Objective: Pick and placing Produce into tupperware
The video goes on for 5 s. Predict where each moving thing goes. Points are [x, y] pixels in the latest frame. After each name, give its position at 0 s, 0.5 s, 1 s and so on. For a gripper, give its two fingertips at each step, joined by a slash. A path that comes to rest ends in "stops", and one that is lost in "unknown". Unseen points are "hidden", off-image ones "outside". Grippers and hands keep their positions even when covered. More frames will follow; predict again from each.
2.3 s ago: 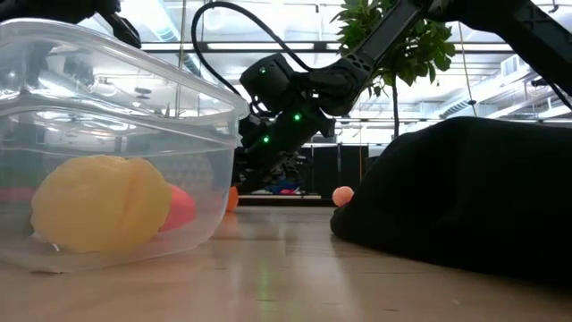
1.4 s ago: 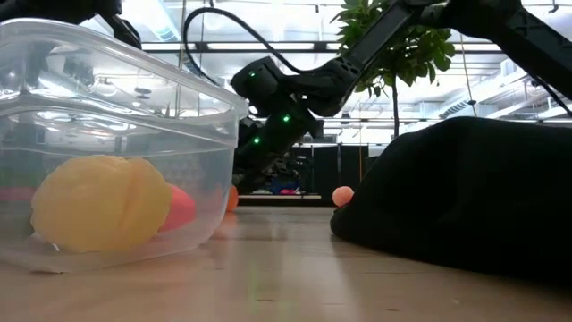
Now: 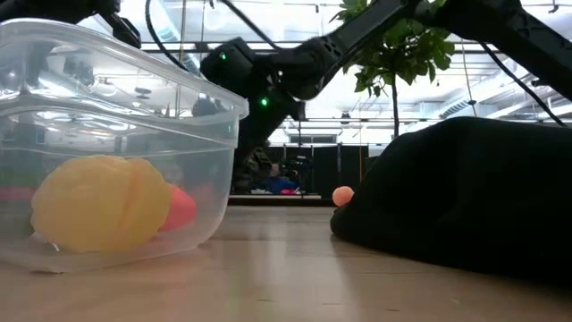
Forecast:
orange fruit: [204, 195] [186, 140] [188, 44] [181, 13] [158, 13] [125, 36] [92, 58] [90, 77] [63, 63] [71, 59] [110, 72]
yellow lemon: [100, 204] [100, 204] [100, 204] [100, 204] [100, 204] [100, 204] [100, 204] [87, 193] [91, 198] stops
robot's right gripper: [184, 189]/[208, 190] [156, 151]/[183, 155] [172, 49]/[202, 64] outside/[196, 18] outside/[181, 26] [55, 25]/[122, 81] [45, 46]/[110, 101] [34, 58]/[103, 124] [15, 34]/[97, 111] [29, 42]/[108, 113] [74, 39]/[139, 94]

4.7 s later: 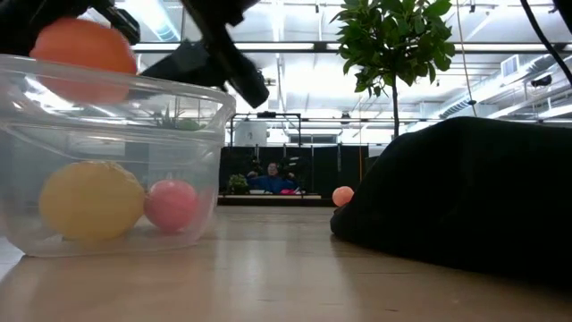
orange fruit: [84, 62] [128, 79] [134, 105] [166, 174] stops
yellow lemon: [91, 200] [91, 200] [87, 201] [70, 202] stops
robot's right gripper: [42, 30]/[117, 97] [87, 56]/[145, 101] [81, 54]/[139, 104] [149, 38]/[192, 77] outside [458, 39]/[458, 40] [459, 61]/[459, 61] outside outside outside outside

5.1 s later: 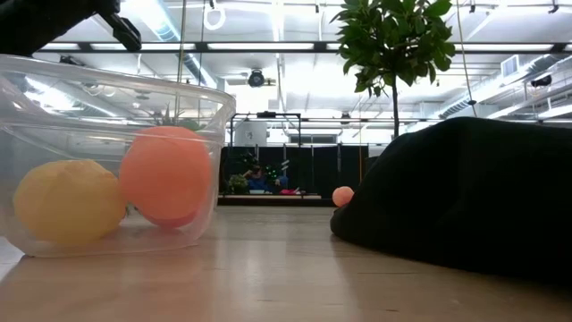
robot's right gripper: outside outside outside [371, 17]/[371, 17] [391, 48]/[391, 48] [419, 52]/[419, 52] [426, 67]/[426, 67] [426, 77]/[426, 77] [418, 78]/[418, 78] [416, 71]/[416, 71] [420, 62]/[420, 62]

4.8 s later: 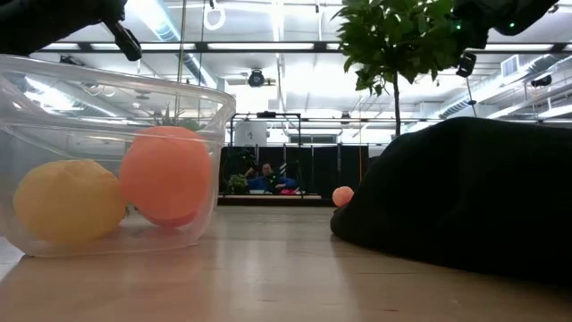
small leafy tree: [396, 79] [396, 80] [396, 80] [396, 80] [396, 80] [396, 80] [396, 80] [396, 80] [376, 77] [412, 82] [411, 80]
robot's right gripper: [419, 65]/[419, 65] [423, 52]/[423, 52] [425, 20]/[425, 20] outside [509, 1]/[509, 1] [509, 68]/[509, 68] [491, 92]/[491, 92] [501, 133]/[501, 133] [412, 45]/[412, 45] outside outside

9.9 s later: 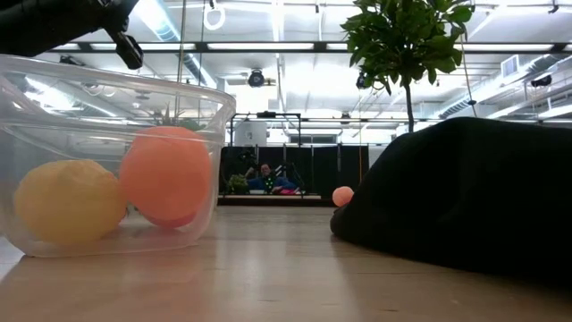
robot's left gripper: outside outside outside outside outside [289, 38]/[293, 26] [308, 85]/[317, 75] outside [285, 15]/[291, 2] [293, 99]/[301, 91] [312, 141]/[322, 130]

